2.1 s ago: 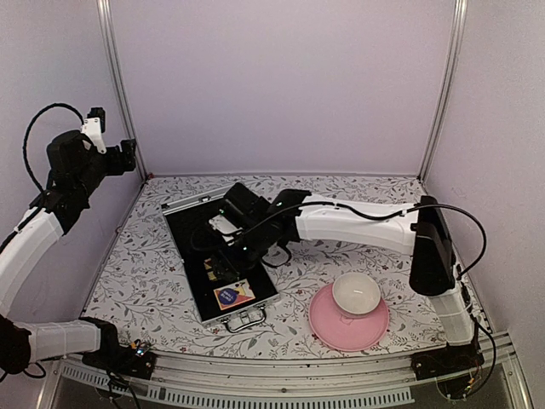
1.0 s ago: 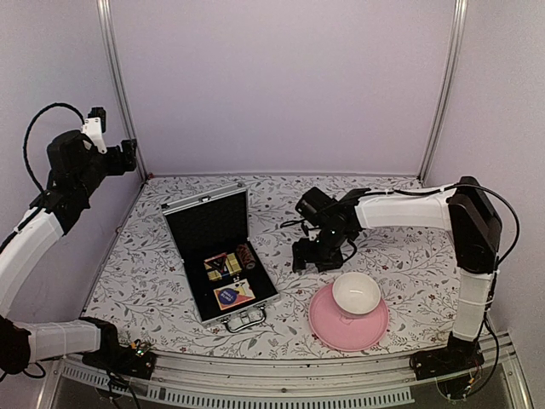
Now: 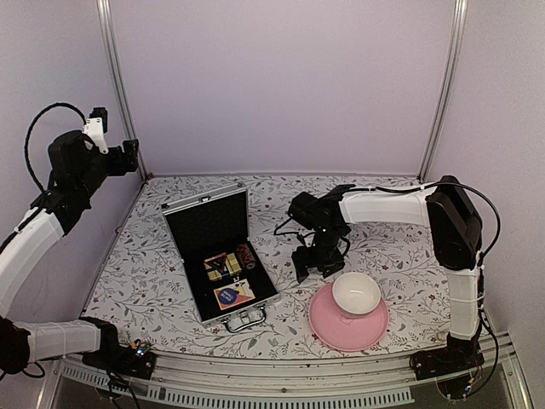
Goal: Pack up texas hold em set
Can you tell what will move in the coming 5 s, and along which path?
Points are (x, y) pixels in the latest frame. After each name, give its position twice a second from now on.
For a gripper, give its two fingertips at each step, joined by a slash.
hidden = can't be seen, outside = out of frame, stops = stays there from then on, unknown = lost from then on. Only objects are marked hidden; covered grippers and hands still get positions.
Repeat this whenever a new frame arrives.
white dealer button: (310, 265) (309, 268) (301, 266) (294, 258) (300, 259) (304, 264) stops
robot's right gripper: (299, 281)/(324, 276) (296, 282)/(320, 278) (284, 274)/(308, 271) (278, 262)/(302, 257) (290, 262)/(315, 256) (295, 270)/(318, 263) (296, 270)/(317, 263) (294, 270)/(313, 262) (295, 270)/(312, 263) (296, 269)/(311, 263) (302, 269)/(316, 263)

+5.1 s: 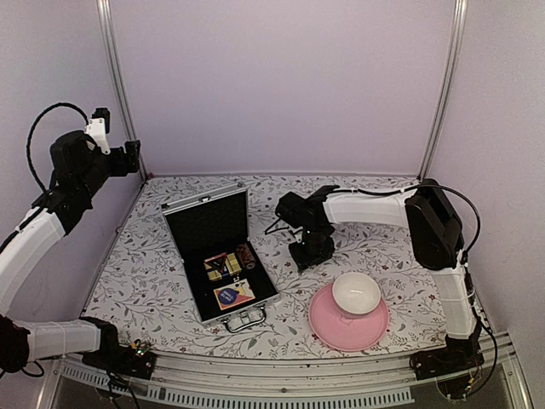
white dealer button: (304, 267) (283, 270) (253, 281) (245, 290) stops
robot's left gripper: (107, 145)/(139, 143) (107, 145)/(139, 143) (107, 145)/(139, 143) (107, 145)/(140, 143) (108, 145)/(140, 143) (108, 145)/(140, 143) (108, 145)/(140, 143) (108, 145)/(140, 143) (108, 145)/(140, 143) (119, 147)/(150, 147) (175, 147)/(202, 150)
robot's right gripper: (301, 270)/(316, 263) (281, 275)/(297, 268) (246, 281)/(260, 272) (242, 295)/(255, 286) (239, 296)/(252, 287) (236, 297)/(249, 287) (235, 298)/(249, 287) (232, 300)/(251, 286) (225, 291)/(250, 273) (258, 245)/(285, 234) (300, 202)/(328, 201)

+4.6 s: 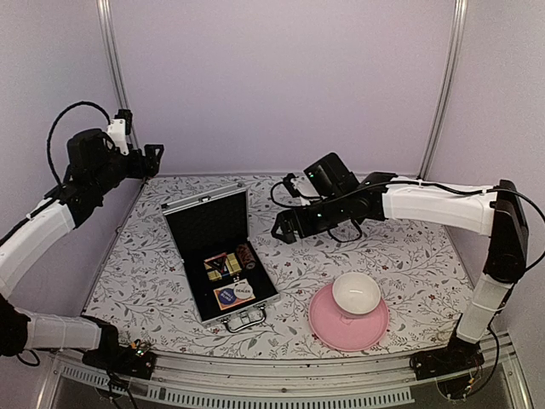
aluminum poker case: (220, 256) (220, 256) (225, 267) (231, 280) (231, 280) (231, 280) (238, 277) (248, 270) (254, 262) stops
robot's left gripper: (134, 147)/(163, 148) (186, 161)/(211, 162) (205, 203)/(227, 199) (217, 246)/(236, 244) (189, 274)/(214, 267) (188, 300)/(212, 290) (201, 303)/(223, 292) (220, 288)/(240, 277) (201, 258)/(219, 255) (238, 262)/(252, 265) (242, 276)/(252, 278)
robot's right gripper: (273, 234)/(301, 226) (308, 192)/(334, 193) (307, 183)/(328, 184) (309, 199)/(326, 198) (280, 246)/(297, 243) (274, 243)/(293, 241) (275, 243)/(294, 241) (278, 245)/(297, 242) (281, 255)/(298, 253) (270, 277)/(287, 277) (268, 290)/(287, 290)

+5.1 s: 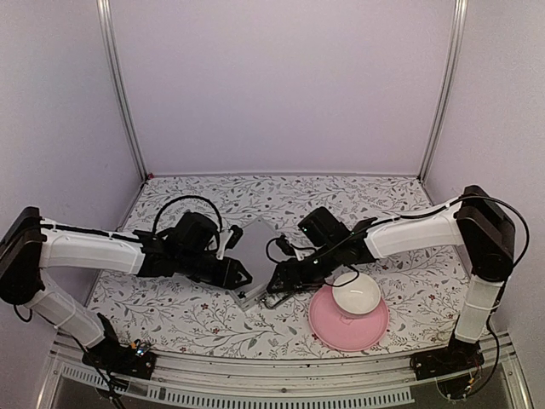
robot's left gripper: (242, 278)/(252, 280) (243, 279)/(252, 281) (243, 279)/(252, 281) (243, 279)/(252, 281) (243, 279)/(252, 281) (243, 280)/(251, 281) (243, 280)/(251, 281) (236, 278)/(246, 280) (238, 264)/(247, 265) stops
robot's right gripper: (268, 292)/(287, 291) (266, 294)/(286, 292) (263, 295)/(283, 294) (261, 295)/(281, 296) (259, 291)/(279, 293) (259, 289)/(278, 291) (255, 282)/(275, 285) (271, 287)/(284, 286) (281, 297)/(282, 297) stops

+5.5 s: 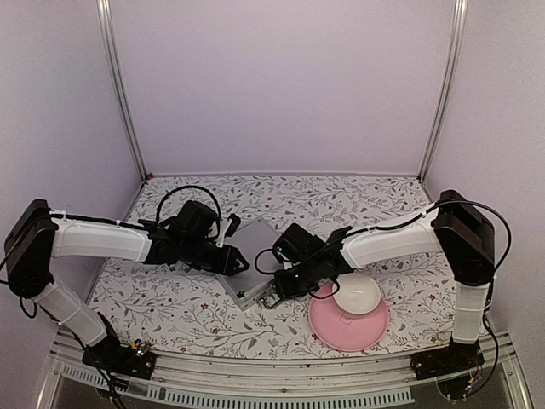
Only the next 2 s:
robot's left gripper: (239, 265)/(247, 267) (233, 249)/(243, 251) (222, 210)/(249, 211) (140, 199)/(162, 188) (103, 225)/(127, 214)
robot's right gripper: (280, 294)/(280, 294) (280, 288)/(281, 287) (279, 229)/(307, 224) (378, 183)/(402, 189) (425, 200)/(449, 208)

